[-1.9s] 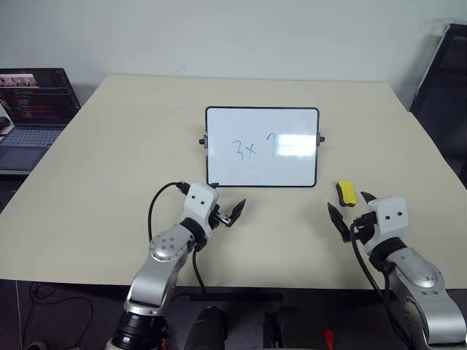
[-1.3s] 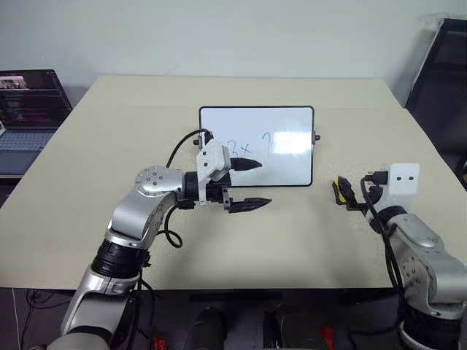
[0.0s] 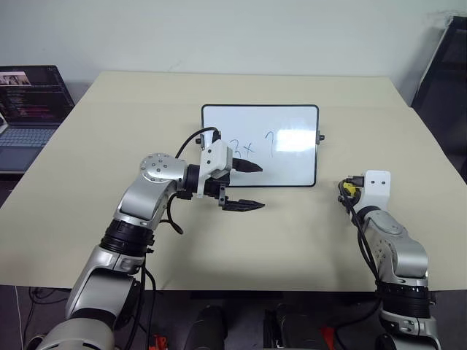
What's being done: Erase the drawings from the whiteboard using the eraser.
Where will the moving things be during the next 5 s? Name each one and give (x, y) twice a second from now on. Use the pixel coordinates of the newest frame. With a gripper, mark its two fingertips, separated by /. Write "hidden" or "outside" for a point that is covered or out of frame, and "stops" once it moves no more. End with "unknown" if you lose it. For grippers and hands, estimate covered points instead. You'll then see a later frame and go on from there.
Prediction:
yellow and black eraser: (348, 192) (323, 173) (293, 149) (271, 134) (266, 136) (278, 148) (275, 155) (274, 158) (289, 167) (289, 186) (275, 165)
left gripper: (263, 170)/(266, 205) (251, 162)/(260, 193) (236, 153)/(253, 179) (228, 151)/(250, 173) (230, 152)/(251, 176) (231, 151)/(252, 175) (227, 158)/(248, 182) (217, 162)/(240, 184) (188, 168)/(215, 182) (183, 167)/(211, 179) (189, 166)/(216, 179)
right gripper: (339, 188)/(358, 187) (315, 171)/(331, 167) (283, 149)/(298, 142) (263, 136)/(276, 127) (259, 139)/(271, 130) (271, 152)/(282, 141) (269, 160)/(278, 148) (267, 162)/(277, 151) (274, 165)/(290, 159) (274, 182)/(290, 178) (261, 164)/(276, 158)

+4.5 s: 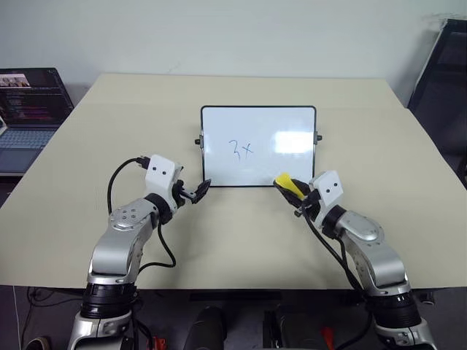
yellow and black eraser: (289, 186) (275, 165) (259, 149) (251, 147) (254, 143) (257, 144) (253, 144) (244, 144) (252, 149) (260, 151) (248, 150)
left gripper: (183, 167)/(211, 179) (189, 166)/(216, 179) (200, 168)/(224, 185) (204, 169)/(228, 187) (205, 168)/(230, 187) (207, 169)/(231, 187) (207, 170)/(232, 188) stops
right gripper: (274, 182)/(290, 178) (261, 164)/(276, 158) (251, 152)/(261, 141) (246, 153)/(253, 140) (249, 149)/(256, 135) (252, 151)/(259, 137) (248, 150)/(255, 136) (239, 151)/(245, 137) (248, 156)/(254, 142) (255, 157)/(262, 144) (243, 156)/(251, 143)

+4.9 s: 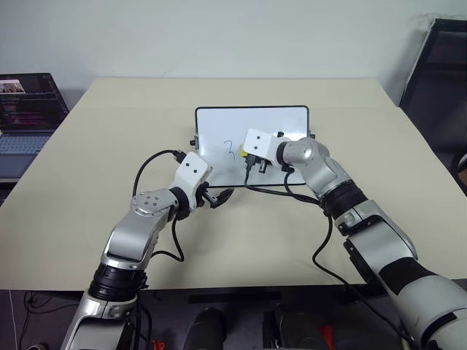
yellow and black eraser: (250, 152) (244, 146) (258, 145) (278, 158) (298, 171) (280, 165) (247, 140) (237, 141) (235, 143) (243, 151) (247, 153)
left gripper: (210, 170)/(234, 189) (210, 172)/(234, 190) (210, 172)/(234, 190) (200, 165)/(226, 180) (189, 158)/(217, 170) (190, 153)/(219, 166) (191, 155)/(219, 168) (193, 157)/(220, 171) (197, 157)/(223, 172) stops
right gripper: (244, 157)/(252, 144) (239, 152)/(246, 139) (252, 151)/(260, 138) (267, 159)/(279, 150) (282, 167)/(298, 163) (263, 163)/(280, 156) (236, 141)/(249, 132) (231, 145)/(240, 133) (230, 148)/(238, 135) (239, 157)/(243, 143) (243, 159)/(246, 145)

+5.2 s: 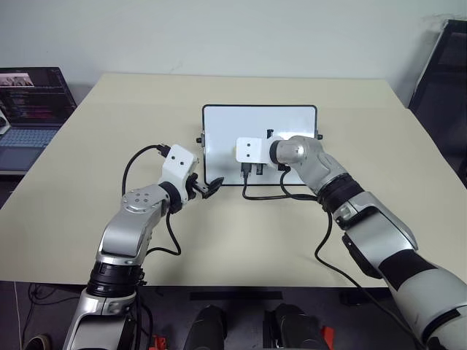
yellow and black eraser: (247, 152) (245, 149) (244, 148) (246, 148) (249, 152) (248, 145) (238, 145) (247, 140) (276, 154) (332, 173) (349, 188)
left gripper: (198, 160)/(224, 177) (200, 162)/(226, 179) (202, 163)/(228, 182) (202, 163)/(228, 182) (202, 163)/(228, 182) (202, 163)/(229, 182) (204, 164)/(229, 183) (205, 166)/(230, 185) (214, 165)/(237, 185) (250, 161)/(266, 187) (293, 171)/(300, 204)
right gripper: (244, 158)/(247, 144) (242, 156)/(245, 141) (240, 154)/(244, 140) (242, 155)/(246, 140) (245, 159)/(248, 144) (244, 152)/(247, 137) (234, 151)/(239, 137) (241, 145)/(249, 132) (267, 156)/(279, 146) (319, 171)/(337, 166) (340, 185)/(357, 183)

